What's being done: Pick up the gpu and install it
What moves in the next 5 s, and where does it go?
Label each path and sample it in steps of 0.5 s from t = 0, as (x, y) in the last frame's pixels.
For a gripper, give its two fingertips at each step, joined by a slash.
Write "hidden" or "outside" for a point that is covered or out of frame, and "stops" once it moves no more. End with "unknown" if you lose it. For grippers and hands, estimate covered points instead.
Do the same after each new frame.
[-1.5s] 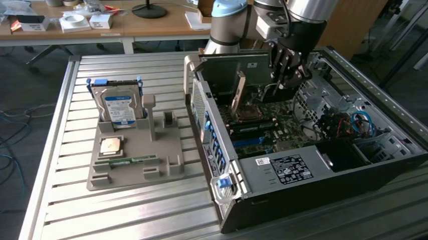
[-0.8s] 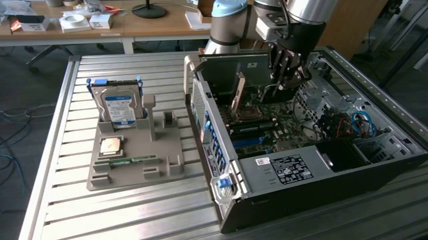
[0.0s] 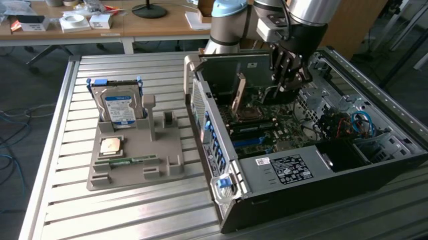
graphics card with metal bracket: (265, 94) (266, 96) (266, 97) (267, 99) (267, 101) (267, 103) (266, 107) (265, 110) (264, 112) stops
gripper: (274, 91)/(278, 95) (275, 91)/(278, 96) (276, 93)/(279, 98) (277, 95)/(280, 100) (277, 97)/(280, 102) (277, 99)/(280, 104) (276, 102)/(279, 107) (275, 105)/(278, 110) (274, 108)/(277, 113) stops

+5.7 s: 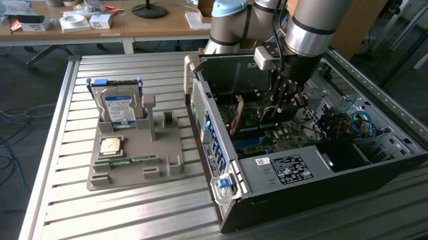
graphics card with metal bracket: (263, 115) (263, 116) (263, 117) (263, 117) (262, 118) (261, 118) (261, 119) (260, 121) (259, 123) stops
gripper: (273, 111)/(276, 116) (273, 111)/(276, 116) (273, 111)/(276, 116) (273, 112)/(276, 117) (272, 113)/(275, 117) (271, 113)/(274, 118) (271, 113)/(274, 118) (270, 116)/(273, 121) (269, 118)/(272, 122) stops

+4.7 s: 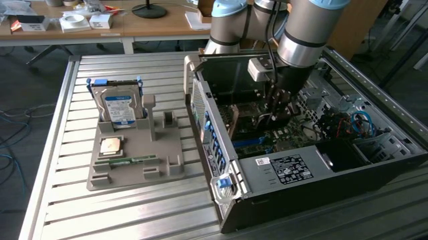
graphics card with metal bracket: (257, 123) (256, 123) (255, 124) (255, 124) (254, 125) (251, 126) (249, 126) (248, 127) (247, 128) stops
gripper: (268, 118)/(271, 123) (266, 118)/(269, 123) (265, 118)/(268, 123) (266, 119)/(268, 124) (264, 120)/(267, 125) (261, 121)/(263, 126) (259, 122)/(262, 127) (259, 123)/(261, 128) stops

